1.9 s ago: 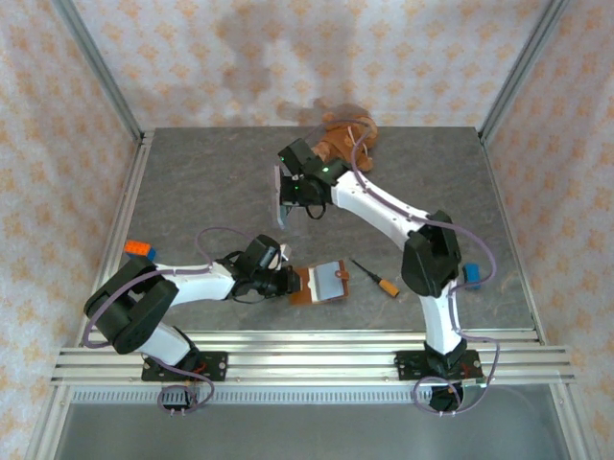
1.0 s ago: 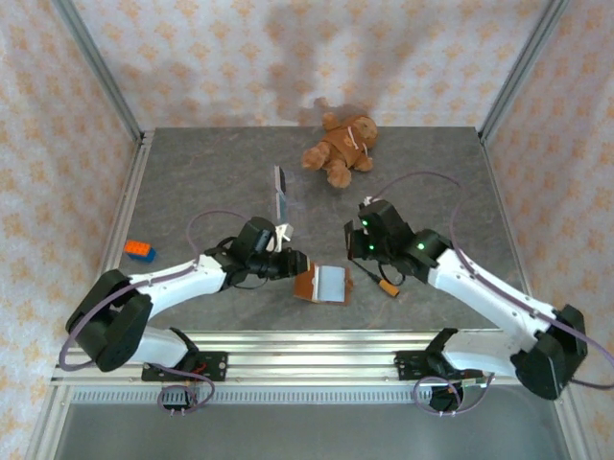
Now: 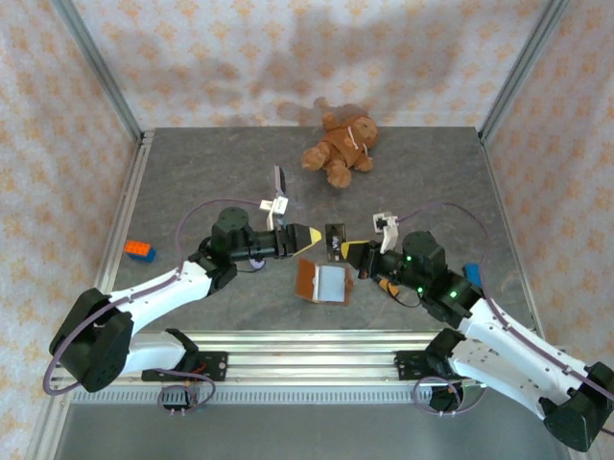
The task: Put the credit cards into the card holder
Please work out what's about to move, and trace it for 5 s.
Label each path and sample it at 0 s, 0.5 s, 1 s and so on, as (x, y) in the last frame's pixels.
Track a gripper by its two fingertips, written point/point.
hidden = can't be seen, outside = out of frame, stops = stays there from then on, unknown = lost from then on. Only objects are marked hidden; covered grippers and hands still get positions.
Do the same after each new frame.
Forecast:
black VIP credit card: (336, 242) (326, 240) (317, 253) (313, 275) (313, 283) stops
robot's left gripper: (316, 240)/(320, 236) (323, 231)/(324, 228) (320, 238)/(320, 238) (312, 268)/(312, 268) (311, 274)/(311, 274) (314, 273)/(315, 273) (316, 273)/(316, 273) (310, 275)/(311, 275) (313, 273)/(314, 273) stops
robot's right gripper: (344, 246)/(344, 246) (333, 244)/(333, 244) (334, 248)/(342, 247) (349, 277)/(365, 278) (342, 278)/(358, 279) (350, 278)/(350, 278) stops

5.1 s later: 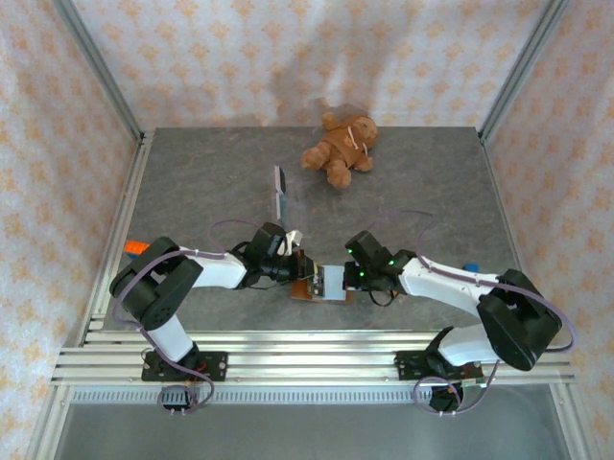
robot's left gripper: (316, 271)/(317, 271) (318, 272)/(318, 272) (318, 274)/(321, 272) (308, 276)/(317, 272) (309, 276)/(315, 274) (317, 275)/(321, 273) (307, 274)/(317, 271) (297, 277)/(306, 276) (297, 280)/(304, 279) (310, 280)/(317, 278) (319, 274)/(325, 272)

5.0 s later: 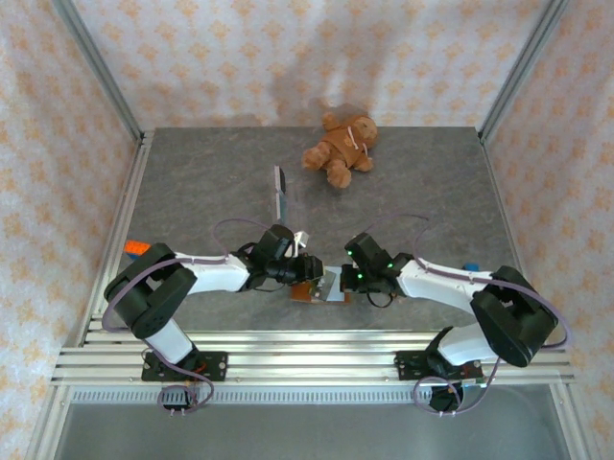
robot's left gripper: (319, 274)/(325, 272) (312, 274)/(319, 271) (299, 279)/(307, 277) (298, 284)/(303, 283) (299, 284)/(303, 283) (303, 283)/(308, 282) (304, 281)/(312, 279) (310, 269)/(318, 266) (314, 280)/(325, 277) (317, 279)/(328, 276) (323, 279)/(324, 278)
robot's right gripper: (344, 282)/(344, 282) (345, 280)/(348, 280) (339, 271)/(364, 270) (319, 282)/(352, 278) (320, 286)/(351, 278) (323, 296)/(341, 267) (334, 260)/(364, 250) (339, 277)/(369, 275) (354, 281)/(359, 281) (352, 283)/(354, 283) (348, 282)/(348, 282)

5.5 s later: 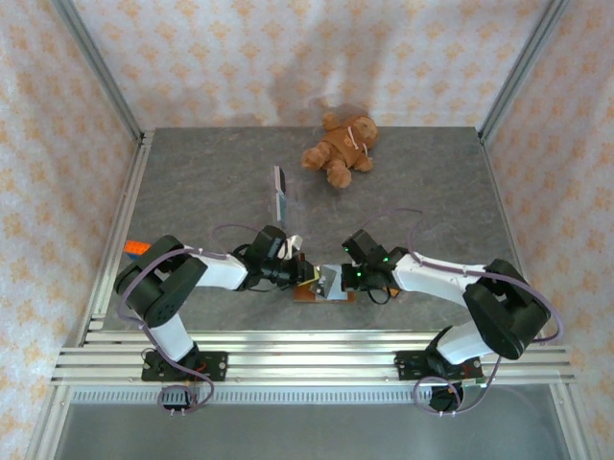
robot's left gripper: (317, 276)/(317, 276) (314, 271)/(314, 271) (316, 271)/(318, 269) (312, 271)/(317, 268) (314, 271)/(314, 271) (307, 279)/(307, 279) (302, 270)/(306, 269) (301, 276)/(305, 275) (300, 278)/(303, 277) stops
robot's right gripper: (347, 282)/(348, 282) (344, 283)/(345, 283) (340, 285)/(340, 285) (342, 286)/(342, 286) (348, 284)/(348, 284) (356, 276)/(358, 276) (340, 266)/(365, 266) (324, 266)/(357, 266) (326, 266)/(353, 265) (328, 268)/(354, 266) (323, 280)/(352, 277)

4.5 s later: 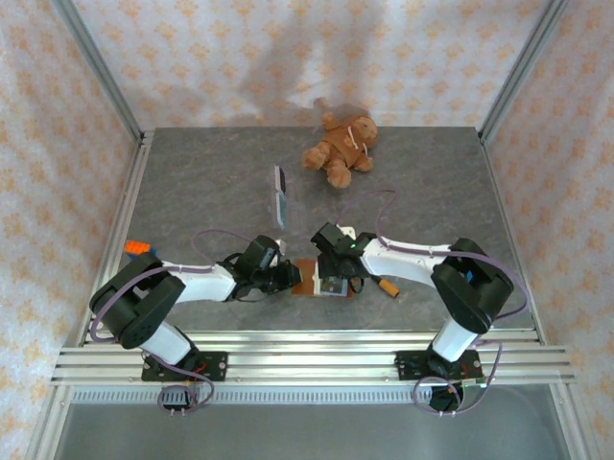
black VIP credit card: (331, 278) (330, 279) (337, 279) (342, 279) (345, 279) (348, 279) (348, 278) (347, 276) stops
brown leather card holder: (322, 278) (322, 279) (329, 278) (334, 278) stops
robot's left gripper: (297, 279)/(300, 278) (297, 279)/(300, 278) (296, 280)/(299, 279) (295, 280)/(298, 279) (303, 268)/(307, 268) (306, 275)/(310, 275) (323, 273)/(327, 273) (320, 281)/(324, 281) (318, 279)/(321, 279) stops
robot's right gripper: (328, 268)/(354, 266) (323, 280)/(352, 277) (333, 279)/(361, 275) (332, 279)/(353, 277) (334, 285)/(355, 286) (336, 282)/(357, 284) (343, 279)/(364, 280) (346, 282)/(365, 283) (347, 282)/(361, 282) (346, 283)/(355, 283) (338, 284)/(350, 285)

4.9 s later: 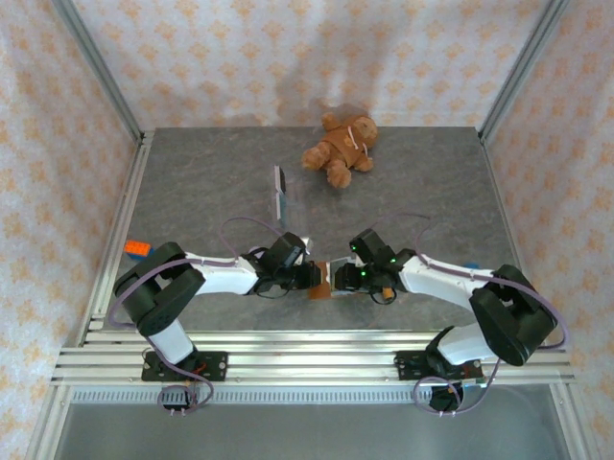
black VIP credit card: (343, 276) (342, 275) (342, 275) (342, 275) (343, 275) (341, 274) (339, 273) (337, 273) (334, 272) (333, 270) (331, 267)
brown leather card holder: (337, 278) (337, 277) (337, 277) (338, 277) (338, 276) (338, 275) (334, 274) (330, 273) (326, 273) stops
robot's left gripper: (317, 278)/(320, 278) (316, 277)/(319, 277) (315, 277)/(319, 277) (316, 277)/(319, 277) (317, 277)/(320, 276) (319, 275)/(322, 275) (315, 274)/(318, 273) (311, 273)/(314, 272) (305, 273)/(308, 271) stops
robot's right gripper: (338, 283)/(351, 285) (335, 283)/(347, 285) (335, 282)/(352, 283) (339, 280)/(356, 280) (339, 281)/(350, 281) (326, 281)/(336, 281) (326, 279)/(334, 279) (324, 280)/(337, 280) (323, 279)/(338, 280) (323, 279)/(344, 276) (320, 279)/(340, 275)

